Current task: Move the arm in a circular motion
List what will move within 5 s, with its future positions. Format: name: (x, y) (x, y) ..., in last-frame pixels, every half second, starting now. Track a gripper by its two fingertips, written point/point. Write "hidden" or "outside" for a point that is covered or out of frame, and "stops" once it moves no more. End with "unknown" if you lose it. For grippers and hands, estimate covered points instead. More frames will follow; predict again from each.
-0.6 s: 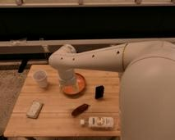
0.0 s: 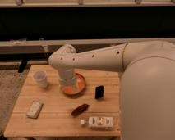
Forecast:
robot's right gripper: (61, 92)/(78, 90) (61, 92)/(78, 90) (61, 92)/(78, 90) (61, 92)/(78, 90) (61, 92)/(78, 90) (62, 93)/(79, 91) (62, 93)/(79, 91) (63, 93)/(80, 91) (63, 94)/(81, 91) stops

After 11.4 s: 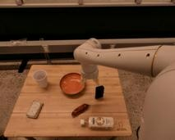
robot's right gripper: (82, 84)/(98, 83) (82, 82)/(98, 80) (80, 79)/(96, 78) (76, 78)/(92, 76) (72, 77)/(87, 74) (73, 78)/(88, 75) (71, 78)/(87, 75) (69, 79)/(85, 76) (68, 80)/(84, 77) (68, 81)/(84, 77) (67, 81)/(83, 78)

